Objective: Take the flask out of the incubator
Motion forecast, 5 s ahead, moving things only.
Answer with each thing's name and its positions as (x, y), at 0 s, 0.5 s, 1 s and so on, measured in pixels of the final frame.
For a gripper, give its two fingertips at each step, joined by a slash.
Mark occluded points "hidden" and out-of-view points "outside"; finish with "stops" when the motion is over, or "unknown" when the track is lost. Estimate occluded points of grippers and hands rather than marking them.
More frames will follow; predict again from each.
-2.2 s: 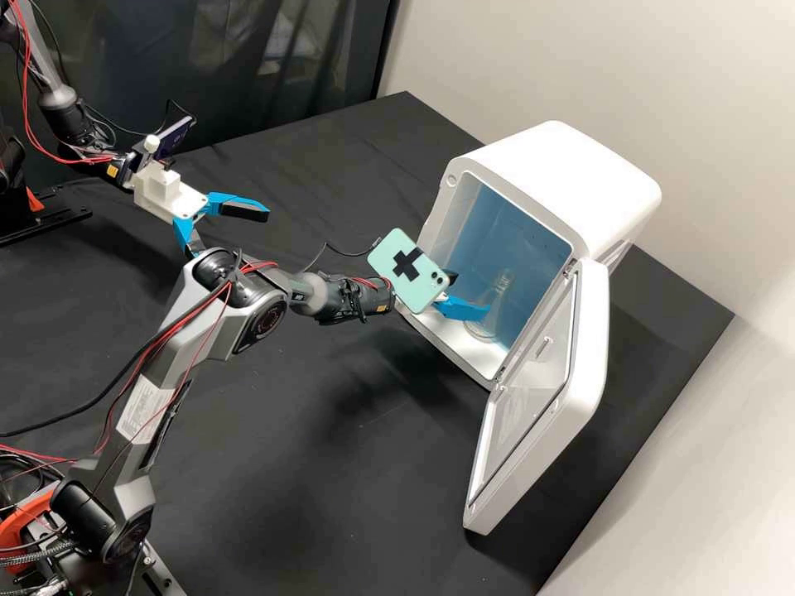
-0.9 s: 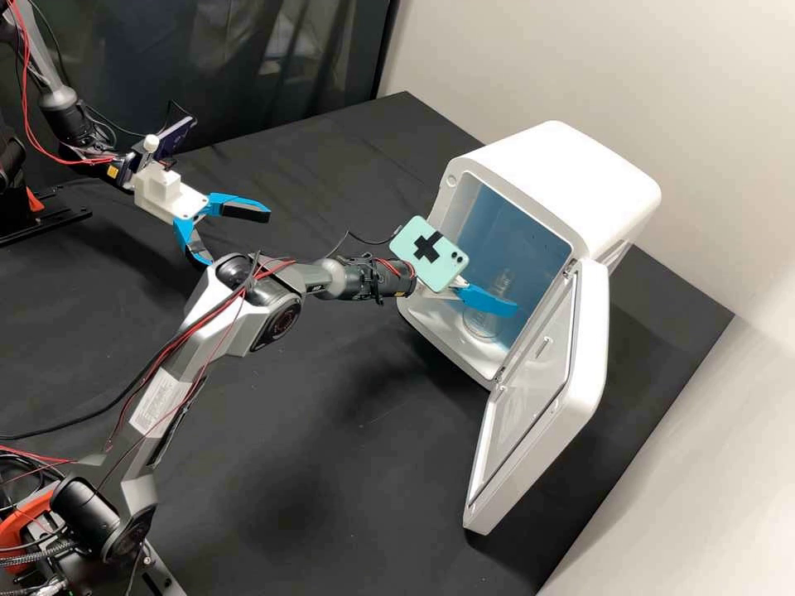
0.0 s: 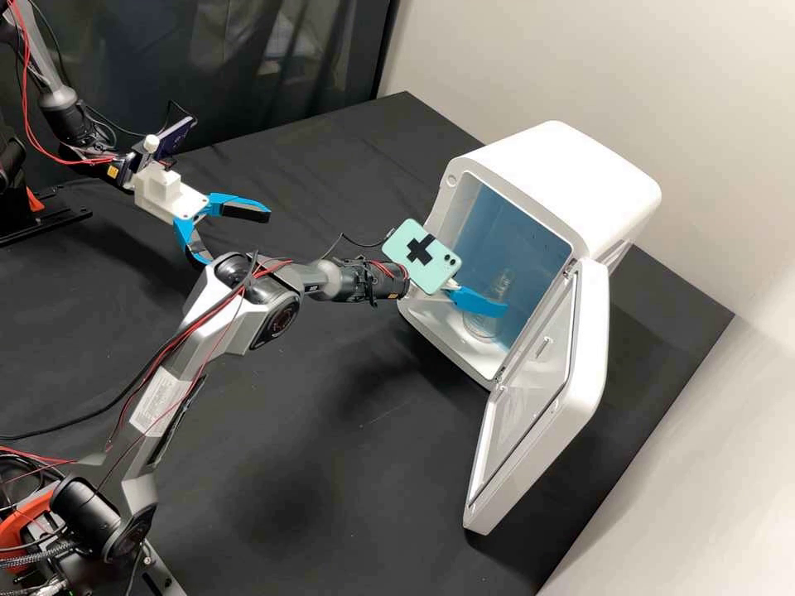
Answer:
right gripper: (507, 309)/(466, 269) (499, 309)/(463, 274) (489, 310)/(467, 283) (485, 308)/(472, 290) (482, 307)/(473, 295) (488, 329)/(479, 315) (493, 350)/(485, 335) (492, 332)/(481, 319) (492, 296)/(477, 283) (503, 298)/(481, 275) (506, 302)/(474, 270)

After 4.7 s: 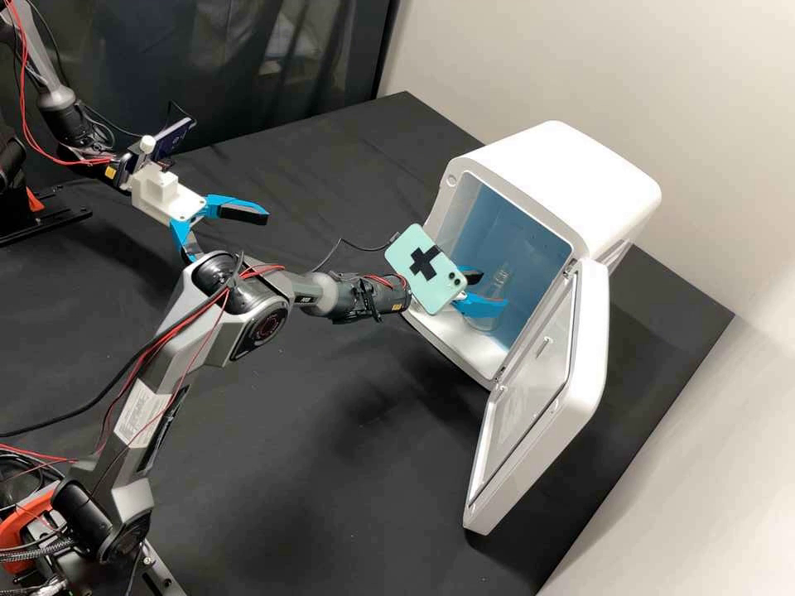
right gripper: (508, 302)/(483, 274) (506, 302)/(470, 267) (509, 298)/(466, 258) (511, 300)/(467, 258) (510, 301)/(466, 259) (503, 304)/(461, 264) (500, 300)/(462, 261) (500, 299)/(465, 260) (498, 306)/(463, 268) stops

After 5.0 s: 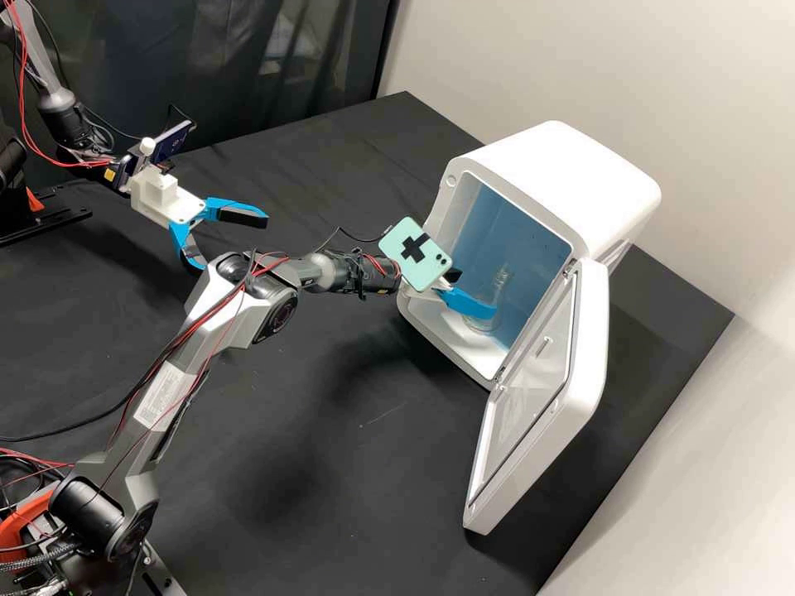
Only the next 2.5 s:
right gripper: (497, 310)/(462, 273) (494, 308)/(465, 276) (491, 303)/(469, 279) (485, 302)/(472, 285) (478, 307)/(469, 293) (471, 314)/(463, 302)

